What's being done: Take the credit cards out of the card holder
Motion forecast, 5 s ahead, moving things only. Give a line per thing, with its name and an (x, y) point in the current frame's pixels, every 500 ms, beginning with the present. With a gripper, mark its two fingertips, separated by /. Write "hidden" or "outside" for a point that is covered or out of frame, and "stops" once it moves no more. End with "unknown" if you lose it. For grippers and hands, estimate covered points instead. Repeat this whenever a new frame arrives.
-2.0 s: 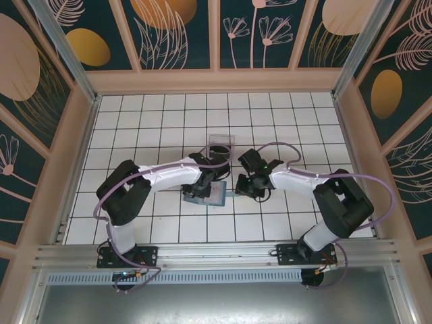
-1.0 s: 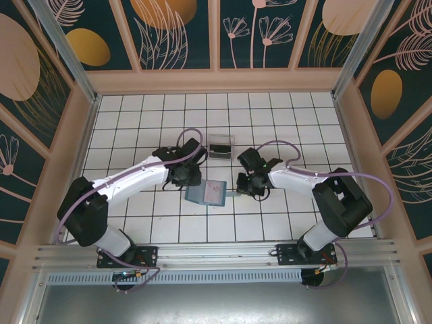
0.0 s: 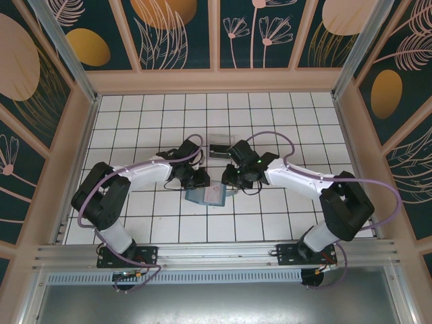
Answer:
robot's right gripper: (225, 182)/(231, 183) (222, 189)/(227, 191) stops

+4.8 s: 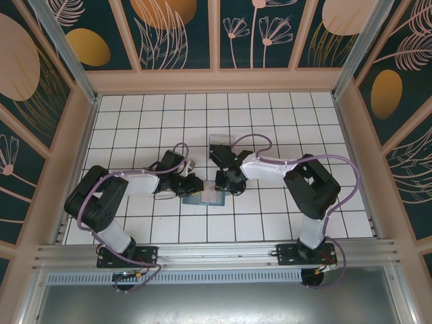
pale pink credit card: (209, 192) (211, 192) (206, 192) (201, 190) (198, 184) (197, 175) (195, 161) (203, 147) (215, 136) (220, 136) (222, 139)
robot's left gripper: (202, 191)/(205, 189) (203, 190)/(204, 190) (200, 189)/(201, 189) (195, 188)/(195, 187) (194, 181)/(194, 181) (194, 168)/(194, 168) (194, 157)/(194, 157) (200, 144)/(200, 145) (213, 135)/(213, 135) (219, 134)/(219, 134) (221, 136)/(221, 136)
robot's right gripper: (221, 190)/(228, 191) (221, 190)/(228, 191) (221, 190)/(228, 191) (221, 189)/(228, 190) (222, 188)/(228, 189) (226, 185)/(233, 186) (235, 169)/(242, 171) (246, 166)/(252, 167) (250, 172)/(256, 174) (253, 175)/(259, 177) (254, 175)/(261, 177)

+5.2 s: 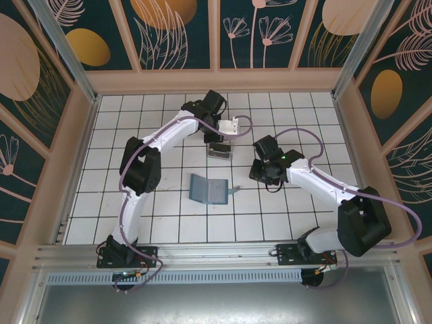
robot's left gripper: (221, 137)/(221, 137) (221, 130)/(221, 135) (221, 127)/(222, 131) (211, 113)/(215, 119) (203, 121)/(209, 124) (215, 140)/(220, 139) (214, 169)/(219, 168) (215, 180)/(220, 178) (219, 189)/(225, 188) (222, 191)/(227, 190) (222, 192)/(227, 191)
robot's right gripper: (255, 175)/(261, 177) (255, 175)/(261, 177) (255, 175)/(261, 177) (252, 174)/(259, 176) (247, 175)/(253, 177) (244, 176)/(250, 178) (243, 175)/(250, 177) (242, 173)/(249, 175) (246, 173)/(252, 175) (248, 175)/(254, 177) (249, 174)/(256, 177)

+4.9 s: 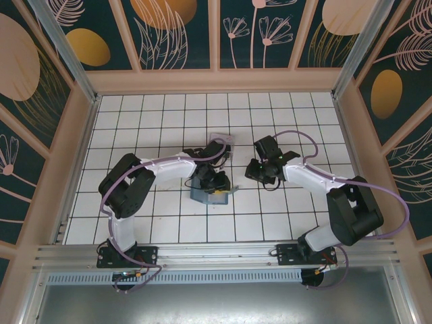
blue card holder: (209, 190) (209, 190) (208, 190) (204, 190) (204, 190) (204, 190) (204, 190) (203, 189) (198, 188) stops
robot's left gripper: (222, 192)/(227, 191) (218, 192)/(224, 191) (210, 191)/(216, 191) (202, 186)/(209, 186) (198, 186)/(208, 187) (208, 187)/(219, 187) (214, 192)/(225, 192) (205, 190)/(215, 191) (197, 187)/(208, 188) (194, 187)/(206, 189) (210, 193)/(220, 193)

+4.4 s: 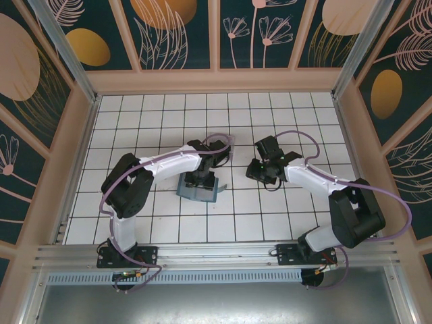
blue card holder: (198, 188) (198, 188) (198, 188) (198, 188) (198, 188) (198, 188) (200, 188) (207, 187) (212, 186) stops
pale pink credit card: hidden hidden hidden hidden hidden (205, 189) (207, 189) (215, 187) (219, 185) stops
robot's left gripper: (194, 187)/(205, 188) (209, 193)/(219, 193) (209, 193)/(218, 193) (206, 193)/(214, 193) (202, 191)/(212, 192) (194, 187)/(204, 188) (188, 187)/(199, 189) (185, 186)/(195, 189) (187, 187)/(196, 189) (207, 173)/(215, 173) (212, 181)/(217, 180)
robot's right gripper: (250, 174)/(256, 176) (250, 174)/(256, 176) (230, 178)/(237, 181) (224, 184)/(228, 186) (227, 186)/(227, 186) (227, 186)/(227, 186) (229, 187)/(229, 187) (237, 185)/(238, 185) (240, 177)/(242, 178) (240, 173)/(245, 174) (228, 168)/(232, 170)

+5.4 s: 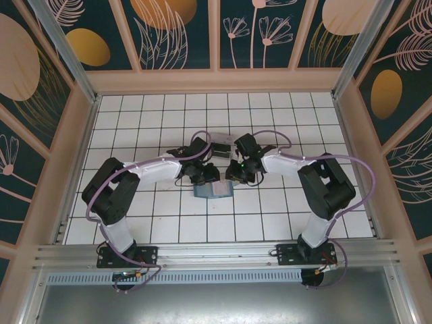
pale pink credit card: (220, 184) (218, 185) (216, 185) (215, 185) (214, 185) (214, 185) (214, 185) (214, 186) (215, 186) (209, 183) (204, 180)
robot's left gripper: (212, 181)/(217, 179) (210, 181)/(215, 180) (207, 183)/(212, 182) (204, 183)/(209, 183) (205, 182)/(209, 181) (206, 181)/(211, 180) (206, 183)/(211, 182) (206, 184)/(209, 182) (206, 184)/(207, 183) (201, 182)/(202, 182) (199, 176)/(200, 176)

